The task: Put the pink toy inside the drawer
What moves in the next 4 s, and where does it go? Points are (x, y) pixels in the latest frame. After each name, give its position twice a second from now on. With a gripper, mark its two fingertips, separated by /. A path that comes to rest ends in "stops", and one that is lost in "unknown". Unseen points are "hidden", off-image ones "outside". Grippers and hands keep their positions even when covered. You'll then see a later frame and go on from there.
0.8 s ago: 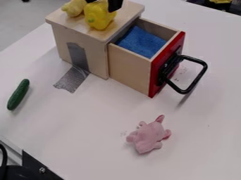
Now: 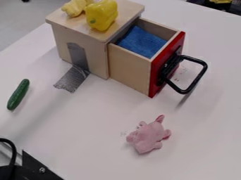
pink plush toy: (148, 136) (148, 136) (148, 136) (149, 136) (149, 128) (149, 99) (147, 41) (139, 37) (141, 47)
black robot gripper: outside outside (113, 92)/(130, 120) (127, 117)/(139, 141) (136, 127)/(144, 144) (135, 104)/(140, 111) (133, 42)/(139, 50) (128, 38)/(134, 44) (126, 41)/(148, 52)

